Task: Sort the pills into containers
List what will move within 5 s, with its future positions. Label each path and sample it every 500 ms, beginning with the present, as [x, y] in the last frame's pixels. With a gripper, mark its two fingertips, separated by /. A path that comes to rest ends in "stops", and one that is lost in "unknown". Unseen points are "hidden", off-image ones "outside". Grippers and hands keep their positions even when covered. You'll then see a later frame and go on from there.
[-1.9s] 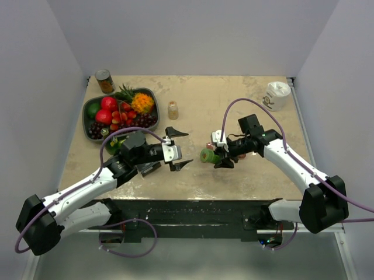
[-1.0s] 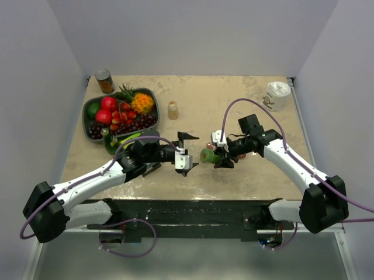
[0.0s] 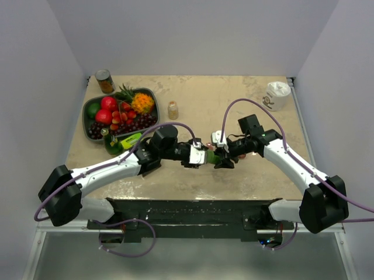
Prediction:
robot's left gripper: [208, 150]/[207, 162] [205, 153]/[212, 158] [203, 150]/[214, 151] [189, 152]/[198, 161] [178, 135]/[187, 156] [185, 143]/[186, 167] [192, 145]/[191, 168] [204, 145]/[201, 167] [208, 148]/[207, 163] [207, 151]/[209, 162] [203, 156]/[210, 157]

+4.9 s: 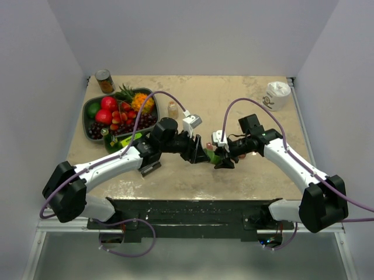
green pill bottle: [213, 157] [213, 157] [214, 157] [216, 154] [219, 147] [229, 116] [246, 82] [261, 63] [253, 73] [244, 92] [233, 126]
green bottle cap: [206, 155] [205, 154] hidden hidden [176, 165] stops
robot's left gripper: [204, 154]/[210, 159] [201, 154]/[208, 152] [186, 150]/[195, 151] [169, 161]/[178, 164] [169, 162]/[182, 168] [170, 142]/[184, 150] [161, 130]/[178, 140] [160, 132]/[176, 142] [161, 131]/[177, 142] [158, 132]/[175, 144] [164, 135]/[179, 148]
robot's right gripper: [215, 167]/[213, 155] [214, 166]/[213, 154] [215, 165]/[213, 154] [217, 162]/[216, 151] [219, 157]/[220, 147] [224, 129]/[228, 118] [264, 59]/[274, 54] [261, 55]/[269, 42] [260, 61]/[268, 51] [251, 70]/[259, 61] [225, 133]/[227, 120]

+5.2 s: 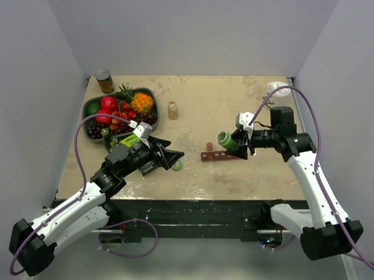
green pill bottle: [228, 142] [227, 153] [228, 155] [229, 156] [229, 156] [227, 156] [225, 156] [225, 154] [223, 153] stops
robot's left gripper: [171, 142]/[183, 152] [187, 151]/[197, 159] [201, 150]/[213, 153] [215, 148]/[225, 151] [222, 151]/[227, 153] [218, 152]/[223, 153] [216, 152]/[222, 154] [197, 140]/[209, 145] [153, 133]/[172, 144] [148, 133]/[167, 145] [148, 133]/[166, 145]
robot's right gripper: [225, 151]/[227, 139] [226, 163]/[227, 152] [226, 165]/[227, 153] [226, 164]/[227, 153] stops

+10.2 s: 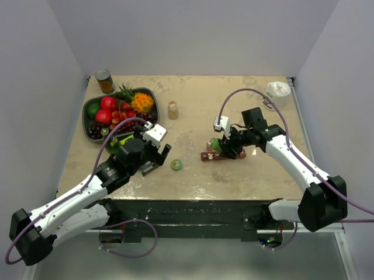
green pill bottle: [219, 146] [215, 101] [236, 67] [222, 103] [218, 125] [218, 131] [218, 134] stops
robot's left gripper: [149, 135]/[167, 147] [140, 134]/[160, 144] [140, 135]/[161, 144] [153, 146]/[171, 156] [158, 153]/[175, 161] [160, 156]/[177, 164] [162, 159]/[179, 167] [164, 161]/[181, 169] stops
robot's right gripper: [220, 154]/[223, 145] [204, 105]/[208, 94] [225, 75]/[229, 57] [215, 114]/[216, 102] [214, 136]/[216, 124] [216, 143]/[216, 131] stops

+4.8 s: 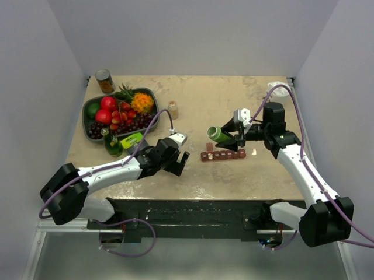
green bottle cap: hidden hidden hidden hidden hidden hidden hidden [192, 142] [206, 135] [210, 132] [211, 131]
robot's left gripper: [166, 158]/[182, 167] [167, 157]/[183, 167] [171, 159]/[184, 168] [173, 160]/[183, 167] [173, 160]/[183, 166] [175, 158]/[184, 164] [179, 145]/[188, 149] [189, 139]/[195, 144] [205, 132]/[210, 135] [208, 128]/[213, 131] [209, 127]/[215, 129]

